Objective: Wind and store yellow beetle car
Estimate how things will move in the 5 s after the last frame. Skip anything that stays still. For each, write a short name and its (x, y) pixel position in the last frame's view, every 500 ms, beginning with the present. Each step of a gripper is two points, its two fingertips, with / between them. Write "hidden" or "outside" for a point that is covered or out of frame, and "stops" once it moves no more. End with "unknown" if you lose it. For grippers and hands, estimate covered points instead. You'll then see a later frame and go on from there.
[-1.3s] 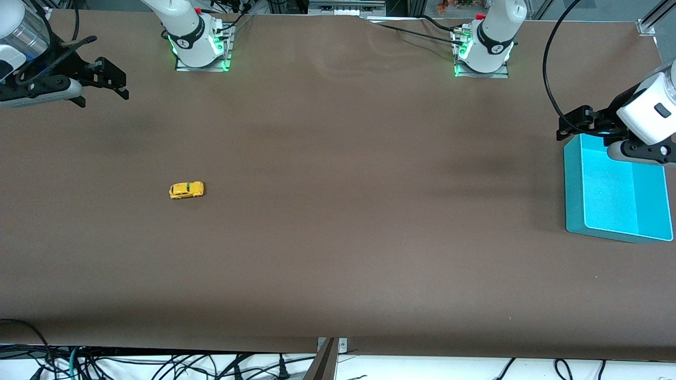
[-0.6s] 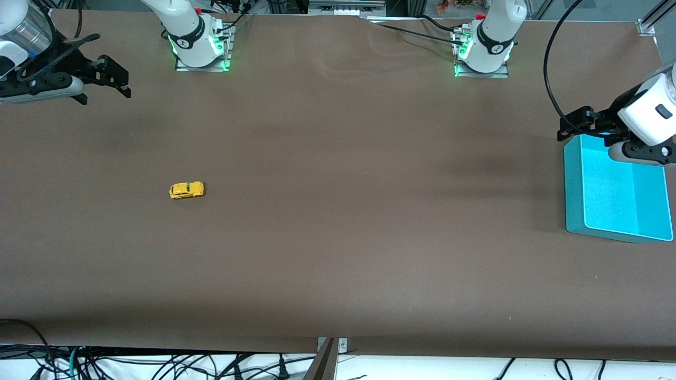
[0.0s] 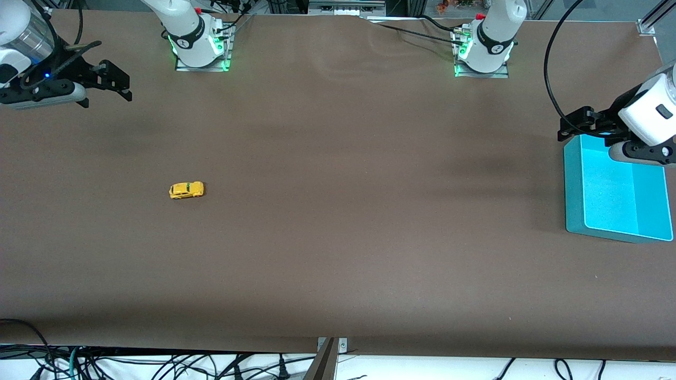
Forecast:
robot's right gripper: (89, 104)/(128, 98) (89, 120)/(129, 113) (89, 121)/(128, 114) (90, 122)/(129, 116) (90, 122)/(129, 116) (91, 122)/(130, 116) (97, 128)/(135, 121) (105, 136)/(142, 128) stops

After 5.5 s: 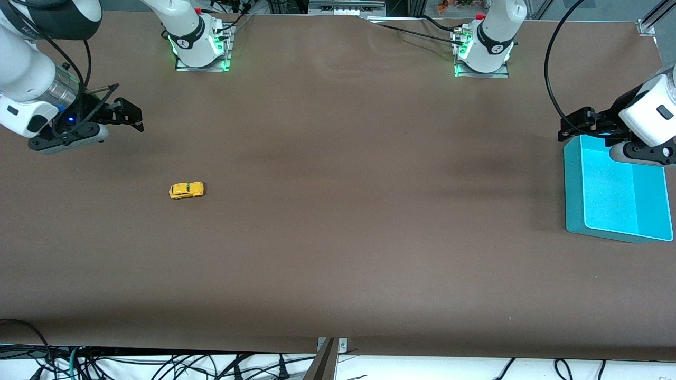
yellow beetle toy car: (187, 190) (187, 190) (187, 190) (188, 190) (189, 191) (192, 192) (201, 190) (190, 191) (166, 192) (151, 191) (139, 189)
robot's right gripper: (103, 139)/(140, 129) (126, 162)/(154, 141) (160, 182)/(172, 155) (175, 198)/(180, 172) (182, 198)/(185, 179) (191, 198)/(192, 186) (201, 196)/(202, 184) (188, 197)/(189, 185) (163, 198)/(165, 186) (134, 194)/(137, 183) (135, 194)/(137, 182)

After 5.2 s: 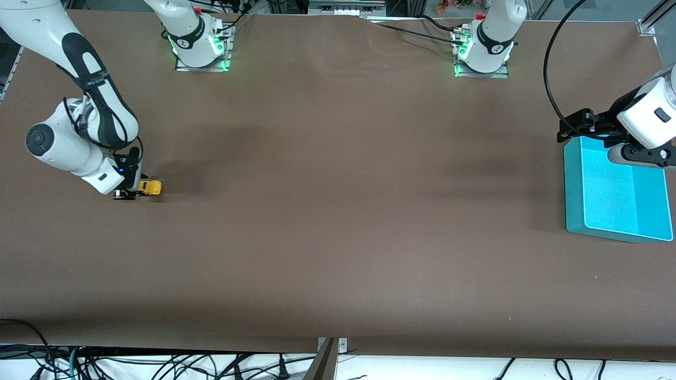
yellow beetle toy car: (145, 188) (216, 189) (361, 192) (495, 191) (544, 189) stops
robot's left gripper: (560, 137)/(602, 143) (560, 137)/(602, 143) (559, 138)/(600, 144) (554, 137)/(595, 144) (540, 130)/(576, 146) (547, 130)/(569, 157) (546, 144)/(555, 175) (549, 157)/(554, 185) (547, 163)/(553, 190) (544, 174)/(550, 200) (540, 178)/(546, 203)
robot's right gripper: (142, 194)/(144, 178) (142, 205)/(144, 178) (125, 210)/(131, 179) (90, 172)/(119, 144) (83, 147)/(122, 133) (79, 135)/(119, 128) (79, 126)/(119, 120) stops

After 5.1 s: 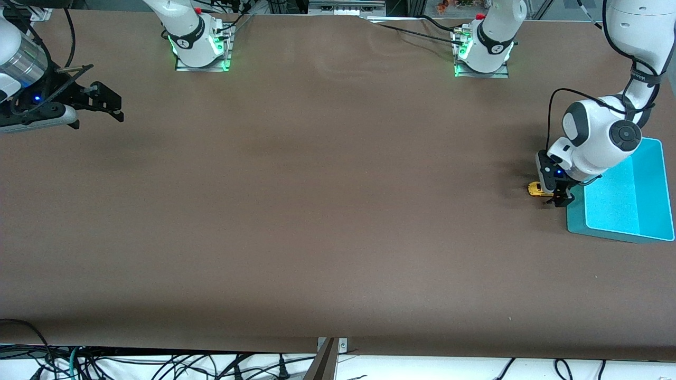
yellow beetle toy car: (546, 189) (546, 189) (549, 189) (552, 189) (575, 191) (608, 185) (606, 190) (602, 196) stops
robot's left gripper: (540, 178)/(546, 203) (539, 180)/(544, 202) (539, 186)/(542, 199) (547, 184)/(549, 198) (571, 186)/(573, 200) (604, 180)/(606, 195) (597, 191)/(598, 203) (589, 195)/(590, 207) (589, 195)/(590, 208) (601, 191)/(602, 217) (616, 189)/(620, 219)

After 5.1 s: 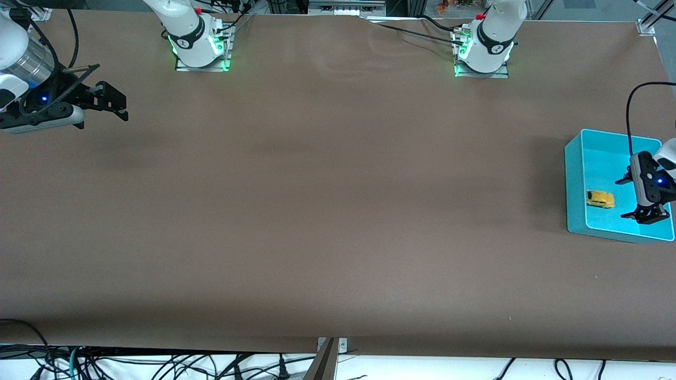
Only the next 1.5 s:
robot's left gripper: (614, 187)/(619, 217) (584, 170)/(596, 203) (541, 161)/(568, 190) (528, 147)/(565, 160)

